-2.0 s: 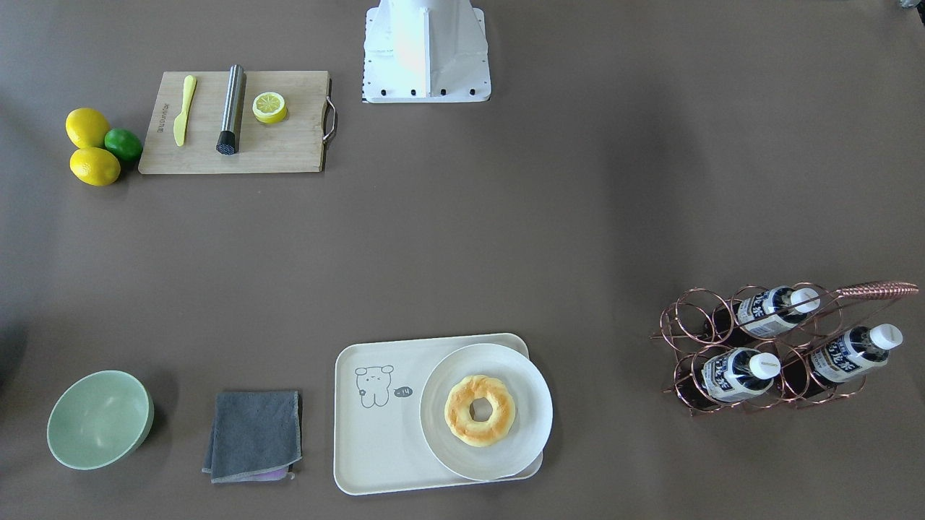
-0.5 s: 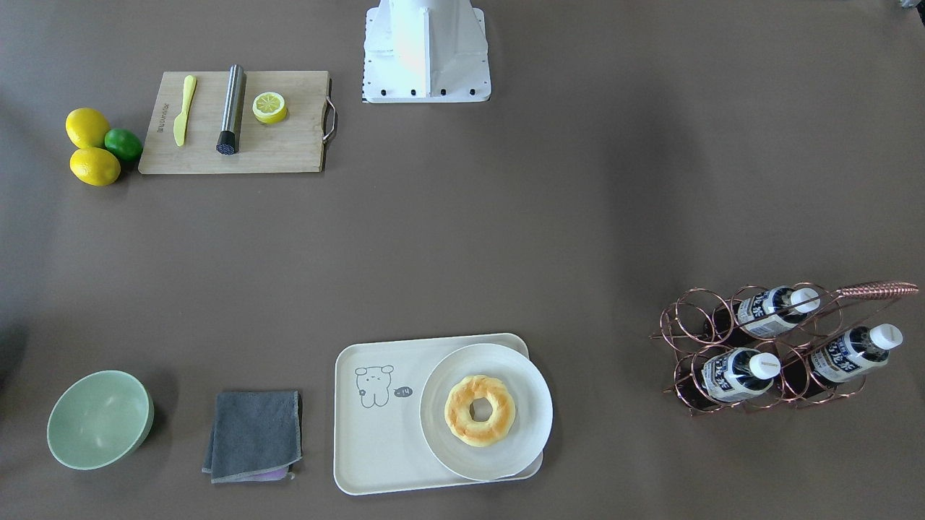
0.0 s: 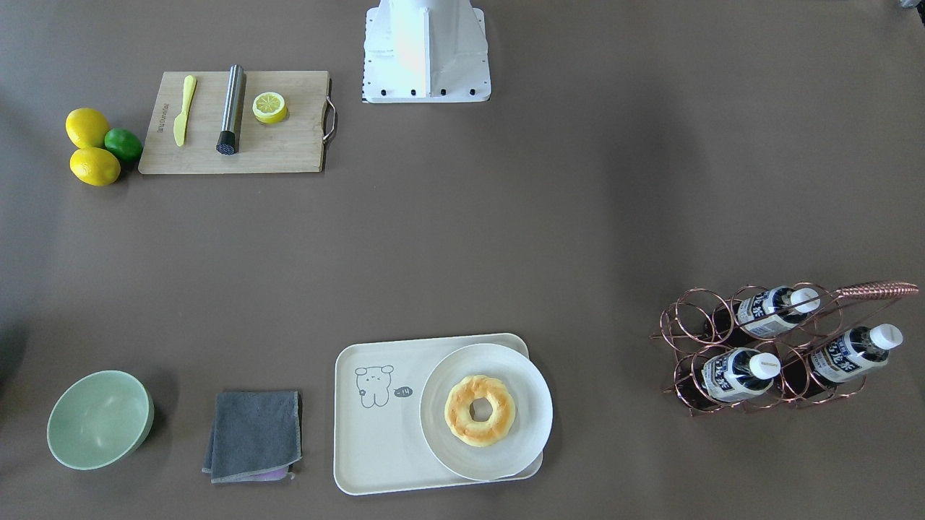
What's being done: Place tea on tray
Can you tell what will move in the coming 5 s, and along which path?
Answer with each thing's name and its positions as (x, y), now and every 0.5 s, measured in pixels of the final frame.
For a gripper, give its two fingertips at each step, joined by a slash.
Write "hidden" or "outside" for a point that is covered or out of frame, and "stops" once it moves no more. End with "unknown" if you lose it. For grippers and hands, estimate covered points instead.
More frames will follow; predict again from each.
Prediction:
robot's left gripper: outside outside outside outside outside outside outside/(892, 195) (915, 211)/(849, 196) (851, 219)/(789, 210) (837, 251)/(771, 246) (841, 278)/(777, 273)

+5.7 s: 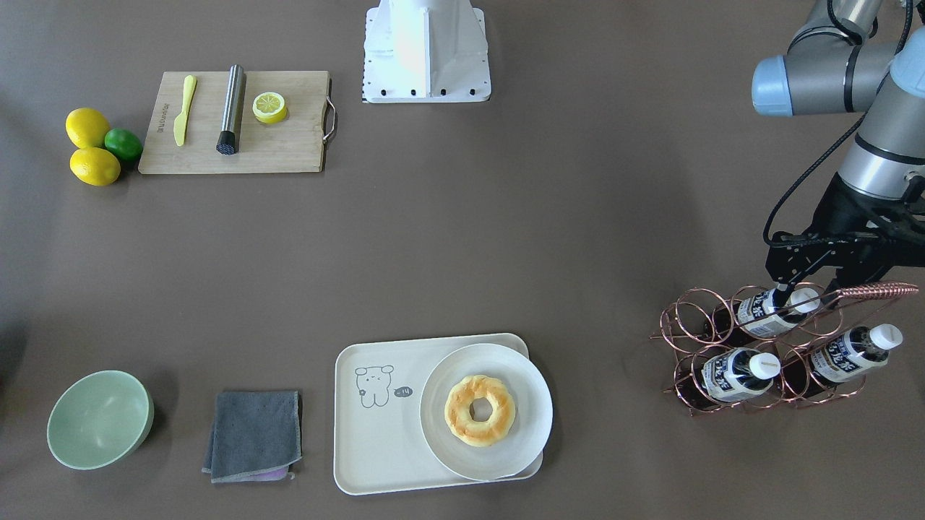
tea bottle with white cap: (760, 313) (760, 313) (760, 313) (763, 312) (771, 308) (789, 297) (806, 283) (824, 256) (832, 233) (711, 196) (609, 177)
robot's left gripper: (824, 305)/(777, 301) (824, 306)/(778, 302) (820, 306)/(783, 303) (817, 302)/(793, 300) (829, 295)/(807, 292) (849, 290)/(825, 287) (888, 258)/(861, 254) (923, 210)/(892, 206) (862, 173)/(835, 167) (767, 159)/(742, 153) (617, 136)/(593, 132)

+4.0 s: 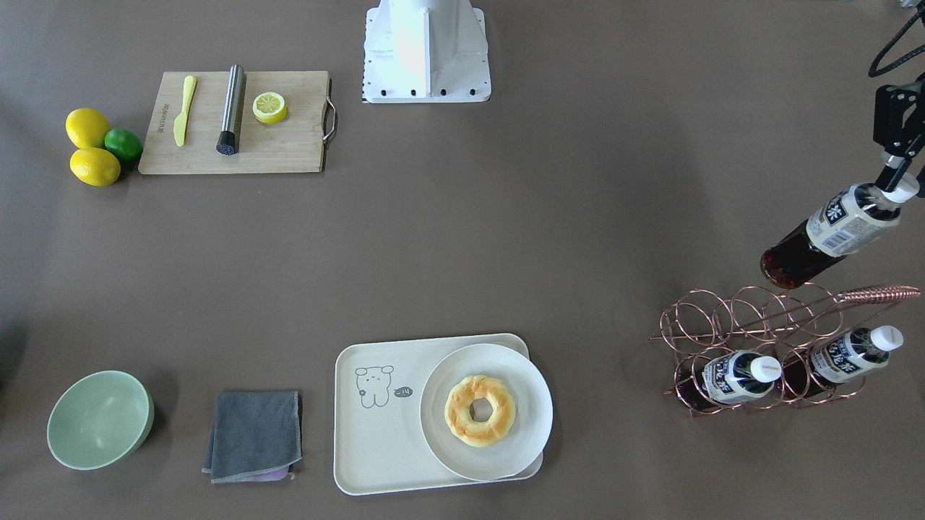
tea bottle with white cap: (834, 234) (713, 197) (610, 177) (535, 181) (460, 185) (437, 188) (433, 191) (431, 195) stops
robot's left gripper: (864, 173)/(837, 167) (769, 160)/(743, 153) (620, 136)/(595, 132) (506, 144)/(482, 141) (461, 148)/(439, 146) (451, 155)/(430, 154) (442, 156)/(421, 155) (439, 163)/(418, 162) (441, 166)/(421, 165) (451, 163)/(410, 160) (466, 153)/(404, 147)

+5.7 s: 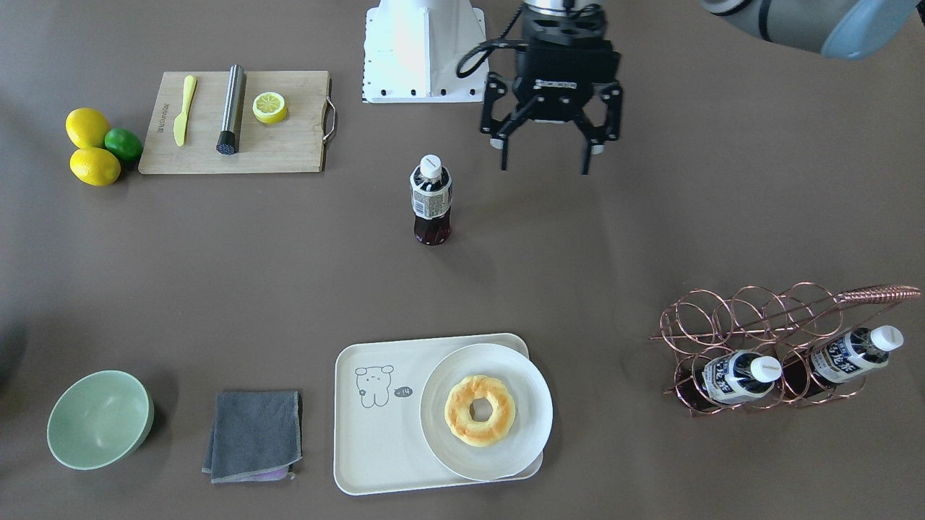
robot's left gripper: (684, 176)/(605, 172) (920, 165)/(833, 167) outside outside outside outside outside outside stops
robot's right gripper: outside (49, 193)/outside (233, 188)/(168, 192) (350, 143)/(286, 150) (408, 117)/(344, 122) (450, 123)/(388, 125) (458, 146)/(402, 145) (453, 157)/(402, 157) (463, 167)/(417, 169) (457, 168)/(415, 170) (454, 170)/(412, 172)

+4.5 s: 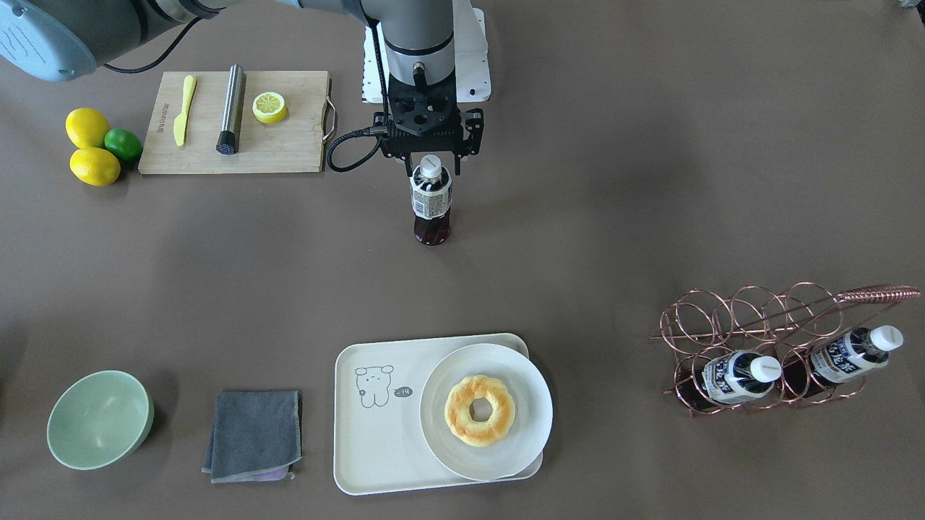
tea bottle with white cap: (431, 202) (431, 202) (431, 202) (430, 203) (427, 204) (425, 206) (405, 225) (360, 269) (334, 343) (329, 418) (341, 414)
robot's right gripper: (457, 168)/(414, 170) (454, 170)/(412, 172) (455, 169)/(413, 170) (453, 168)/(414, 170) (448, 169)/(421, 170) (445, 170)/(424, 171) (431, 170)/(408, 169) (361, 237)/(334, 236) (329, 359)/(300, 356) (356, 395)/(329, 393) (383, 382)/(358, 380)

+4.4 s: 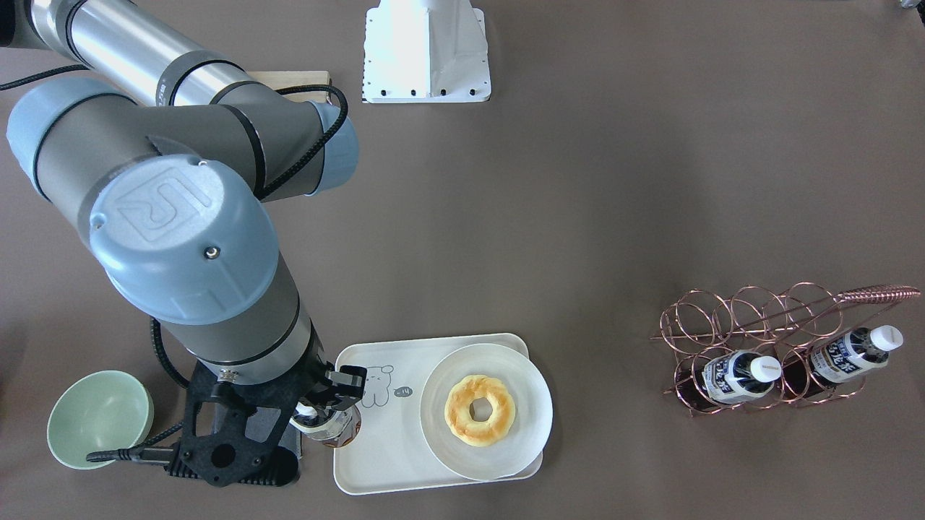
tea bottle with white cap: (327, 419) (338, 415) (350, 411) (361, 407) stops
robot's right gripper: (342, 398)/(315, 396) (383, 381)/(358, 380) (378, 386)/(353, 384) (374, 390)/(349, 388) (390, 388)/(333, 387) (392, 348)/(311, 345) (301, 290)/(212, 286) (33, 297)/outside outside outside outside

